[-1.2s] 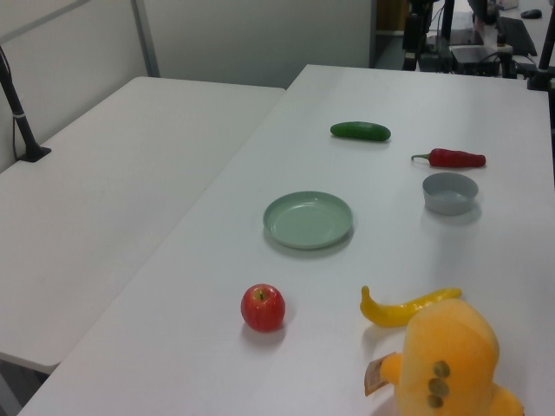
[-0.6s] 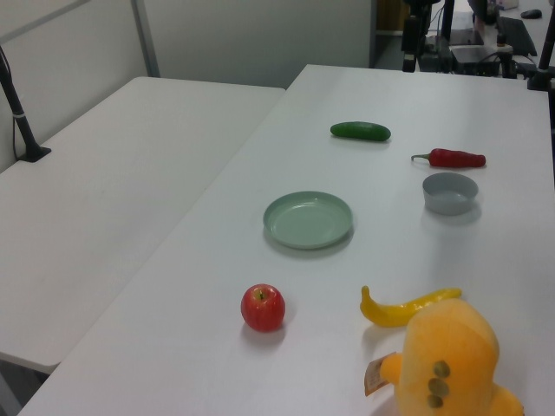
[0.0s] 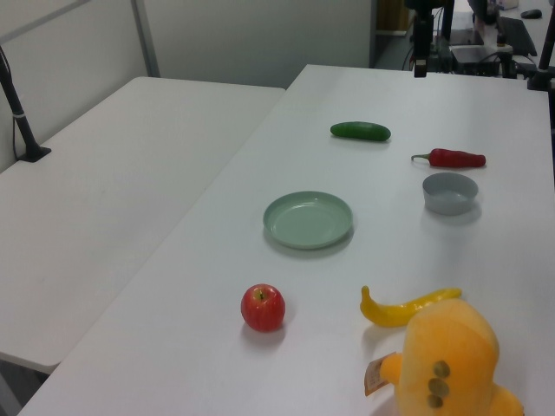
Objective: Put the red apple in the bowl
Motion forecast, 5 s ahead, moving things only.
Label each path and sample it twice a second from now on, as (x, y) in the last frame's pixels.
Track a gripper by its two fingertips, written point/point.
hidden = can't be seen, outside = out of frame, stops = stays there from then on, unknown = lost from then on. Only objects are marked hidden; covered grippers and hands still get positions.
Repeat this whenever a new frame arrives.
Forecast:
red apple: (263, 308) (263, 308) (263, 308) (263, 308) (263, 308) (263, 308) (263, 308) (262, 309) (257, 290) (269, 224) (335, 146)
gripper: (422, 61)/(420, 77) (404, 67)/(407, 85) (355, 93)/(350, 111) (307, 162)/(295, 183) (276, 220)/(262, 246) (266, 256)/(256, 287) (263, 278)/(254, 313) (261, 291)/(254, 322) (257, 288)/(251, 315) (265, 209)/(255, 231) (341, 119)/(332, 135)

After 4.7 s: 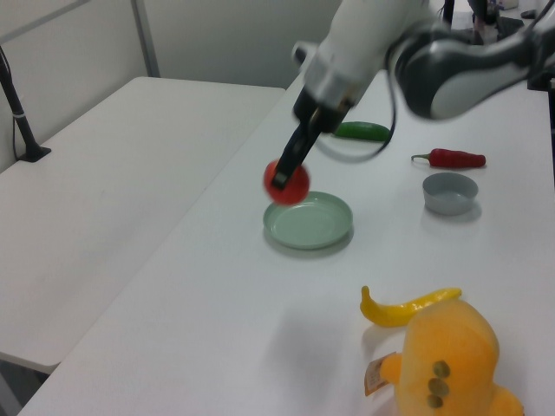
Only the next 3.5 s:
red apple: (286, 182) (378, 115) (438, 104) (451, 138) (450, 173) (446, 185) (455, 189) (458, 190)
gripper: (293, 162)/(281, 180) (378, 99)/(375, 114) (432, 97)/(436, 110) (445, 136)/(449, 149) (441, 167)/(445, 182) (439, 171)/(443, 189) (439, 160)/(441, 181) (429, 85)/(425, 104)

